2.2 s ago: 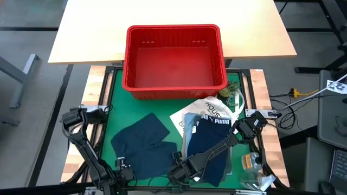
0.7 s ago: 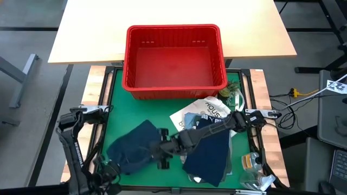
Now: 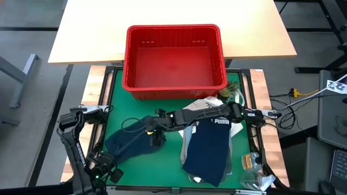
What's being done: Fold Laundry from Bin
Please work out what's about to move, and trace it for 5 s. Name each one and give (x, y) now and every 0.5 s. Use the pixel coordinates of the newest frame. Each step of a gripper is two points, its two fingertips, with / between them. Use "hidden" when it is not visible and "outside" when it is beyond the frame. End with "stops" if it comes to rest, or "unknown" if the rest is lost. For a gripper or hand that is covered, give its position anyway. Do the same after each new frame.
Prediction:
plain navy boxer shorts: (133, 140) (133, 138) (136, 135) (137, 132) (137, 132) (138, 131) (138, 131) (140, 131) (143, 132) stops
robot's left gripper: (111, 159)/(111, 159) (114, 156)/(114, 156) (111, 144)/(111, 144) (110, 136)/(110, 136) (111, 134)/(111, 134) (107, 134)/(110, 135) (108, 136)/(112, 138) (109, 140)/(112, 141) (106, 143)/(109, 144) (110, 150)/(113, 152) (108, 153)/(112, 155)
robot's right gripper: (149, 129)/(149, 128) (150, 127)/(150, 127) (149, 116)/(149, 116) (151, 111)/(151, 110) (150, 107)/(150, 107) (147, 107)/(148, 105) (151, 114)/(153, 110) (159, 128)/(160, 124) (169, 131)/(170, 127) (170, 130)/(171, 125) (179, 122)/(179, 117)

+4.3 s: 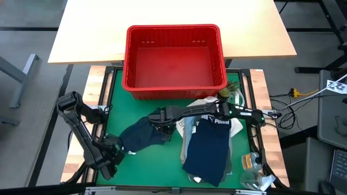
robot's left gripper: (108, 146)/(111, 148) (109, 153)/(112, 155) (111, 153)/(115, 154) (114, 150)/(117, 152) (111, 153)/(114, 155) (107, 153)/(112, 156) (112, 153)/(119, 155) (115, 152)/(121, 154) (117, 151)/(122, 152) (119, 152)/(125, 153) (121, 150)/(126, 151)
robot's right gripper: (169, 131)/(170, 127) (175, 125)/(175, 120) (180, 122)/(180, 118) (194, 120)/(193, 115) (186, 117)/(187, 113) (184, 117)/(186, 112) (181, 118)/(183, 110) (179, 120)/(181, 113) (179, 120)/(181, 113) (177, 121)/(179, 114) (177, 122)/(179, 116)

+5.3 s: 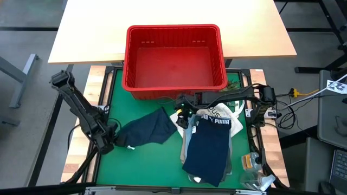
plain navy boxer shorts: (147, 129) (147, 129) (147, 129) (147, 129) (147, 129) (150, 131) (151, 136) (153, 141) (161, 142) (171, 142) (182, 142)
robot's left gripper: (116, 143)/(122, 144) (119, 140)/(124, 140) (119, 140)/(124, 141) (119, 140)/(125, 141) (119, 139)/(125, 141) (124, 139)/(125, 140) (125, 148)/(125, 148) (131, 151)/(131, 151) (139, 154)/(139, 154) (150, 156)/(150, 156) (165, 158)/(165, 158)
robot's right gripper: (176, 123)/(178, 116) (172, 121)/(175, 115) (167, 118)/(170, 112) (163, 118)/(167, 113) (162, 121)/(165, 116) (163, 123)/(163, 123) (158, 127)/(158, 127) (164, 129)/(164, 129) (172, 129)/(172, 128) (182, 127)/(182, 127) (189, 126)/(189, 126)

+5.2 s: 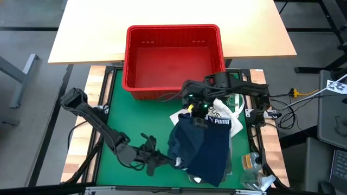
plain navy boxer shorts: (187, 141) (203, 150) (203, 151) (202, 152) (201, 151) (200, 148) (199, 145) stops
robot's left gripper: (172, 161)/(172, 161) (186, 167)/(186, 167) (202, 176)/(202, 176) (195, 185)/(195, 185) (189, 181)/(189, 182) (184, 188)/(185, 190) (186, 185)/(186, 185) (189, 160)/(189, 160) (191, 147)/(191, 147) (184, 141)/(184, 141) (181, 140)/(181, 140)
robot's right gripper: (191, 124)/(191, 124) (210, 132)/(210, 132) (222, 125)/(222, 125) (211, 124)/(211, 124) (207, 121)/(207, 121) (206, 120)/(206, 119) (208, 121)/(208, 115) (216, 129)/(216, 122) (220, 141)/(219, 134) (201, 164)/(200, 156) (194, 167)/(192, 160)

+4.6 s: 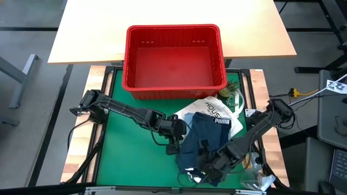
plain navy boxer shorts: (198, 142) (200, 145) (201, 148) (203, 150) stops
robot's left gripper: (183, 139)/(183, 139) (181, 140)/(181, 140) (181, 140)/(181, 140) (181, 140)/(181, 140) (181, 149)/(181, 150) (190, 165)/(190, 165) (187, 175)/(187, 175) (188, 171)/(188, 171) (192, 163)/(192, 163) stops
robot's right gripper: (198, 166)/(196, 159) (193, 165)/(192, 159) (197, 163)/(196, 162) (204, 169)/(204, 169) (203, 169)/(203, 168) (207, 173)/(207, 173) (211, 173)/(210, 172) (212, 172)/(211, 165) (217, 146)/(217, 138) (218, 132)/(219, 126) (217, 136)/(217, 130)

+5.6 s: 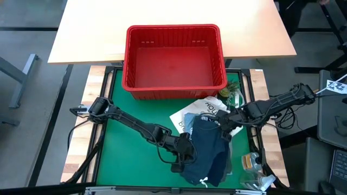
robot's left gripper: (193, 159)/(193, 159) (192, 160)/(192, 160) (192, 163)/(192, 163) (197, 150)/(197, 150) (201, 135)/(201, 135) (201, 129)/(201, 129) (197, 126)/(197, 126) stops
robot's right gripper: (218, 128)/(219, 127) (221, 123)/(221, 123) (221, 128)/(223, 124) (221, 128)/(223, 123) (216, 140)/(217, 134) (217, 145)/(218, 140) (220, 150)/(220, 145) (220, 147)/(221, 142) (220, 139)/(221, 134) (220, 138)/(221, 133) (219, 136)/(220, 131)

